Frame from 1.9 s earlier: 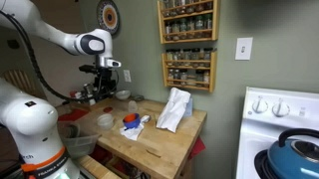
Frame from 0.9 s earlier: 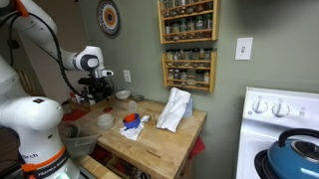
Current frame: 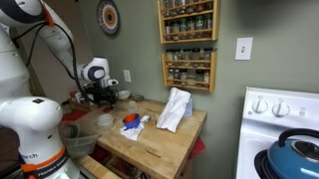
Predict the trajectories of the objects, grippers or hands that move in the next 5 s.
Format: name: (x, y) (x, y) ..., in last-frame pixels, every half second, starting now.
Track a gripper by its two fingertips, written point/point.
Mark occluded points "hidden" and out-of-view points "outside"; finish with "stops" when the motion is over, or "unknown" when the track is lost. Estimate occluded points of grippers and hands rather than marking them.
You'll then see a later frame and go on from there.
white round lid: (105, 120) (105, 120) (105, 120) (105, 119) (107, 114) (108, 110) (111, 107) (115, 105) (118, 103) (121, 97) (124, 93)
gripper: (112, 109)/(100, 108) (115, 115)/(104, 114) (113, 118)/(108, 117) (111, 117)/(110, 117) (112, 111)/(111, 111) (112, 104)/(112, 104) (112, 104)/(112, 104) (117, 100)/(117, 100) (119, 98)/(119, 98) (121, 91)/(121, 91) (123, 88)/(123, 88)

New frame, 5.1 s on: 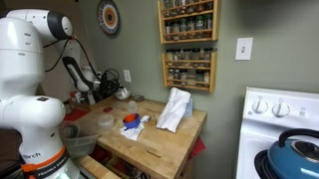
white round lid: (124, 93) (130, 91) (133, 92) (135, 94) (135, 96) (135, 97) stops
gripper: (124, 87)/(123, 88) (128, 86)/(128, 86) (131, 87)/(132, 88) (133, 89)/(133, 90) (131, 87)/(132, 93) (129, 86)/(130, 96) (129, 86)/(127, 95) (130, 86)/(127, 96) (133, 89)/(127, 98) (134, 94)/(127, 100) (135, 98)/(128, 101)

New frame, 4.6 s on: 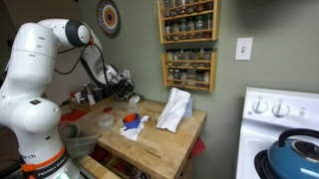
gripper: (135, 94)/(127, 100) (135, 99)/(127, 101) (137, 100)/(130, 101) (138, 101)/(131, 101) (140, 100)/(133, 99) (140, 100)/(133, 99) (140, 100)/(133, 99) (140, 100)/(133, 99) stops

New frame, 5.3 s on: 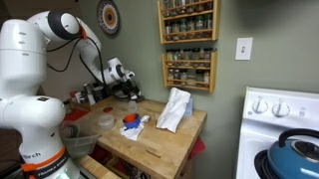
white round lid: (134, 97) (129, 96) (123, 96) (118, 99) (113, 101) (111, 104) (111, 106) (111, 108) (113, 110) (116, 112) (116, 112)
gripper: (138, 97)/(131, 98) (135, 96)/(126, 98) (130, 97)/(120, 100) (128, 99)/(117, 102) (121, 100)/(111, 104) (115, 106)/(105, 111) (113, 107)/(103, 112) (118, 105)/(110, 111) (118, 111)/(111, 116) (122, 110)/(116, 116) (124, 110)/(118, 116)

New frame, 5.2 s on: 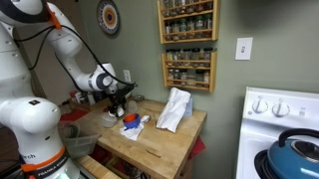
clear round plastic container: (109, 120) (102, 123) (101, 124) (101, 124) (101, 124) (101, 124) (101, 124) (101, 124) (102, 124) (102, 119) (104, 108)
gripper: (124, 110)/(118, 116) (120, 111)/(112, 116) (120, 106)/(112, 112) (121, 102)/(110, 109) (119, 99)/(105, 104) (113, 101)/(99, 105) (111, 104)/(99, 110) (113, 110)/(103, 117) (111, 116)/(106, 119) (107, 113)/(107, 113) (109, 102)/(109, 103)

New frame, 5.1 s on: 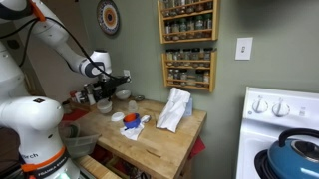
clear round plastic container: (104, 106) (109, 106) (113, 105) (113, 105) (115, 106) stops
gripper: (110, 101)/(109, 101) (119, 102)/(118, 102) (120, 101)/(120, 101) (118, 102)/(118, 102) (123, 102)/(120, 103) (125, 98)/(116, 100) (124, 102)/(113, 102) (118, 109)/(107, 107) (119, 113)/(108, 112) (124, 115)/(113, 115) (124, 116)/(114, 115)

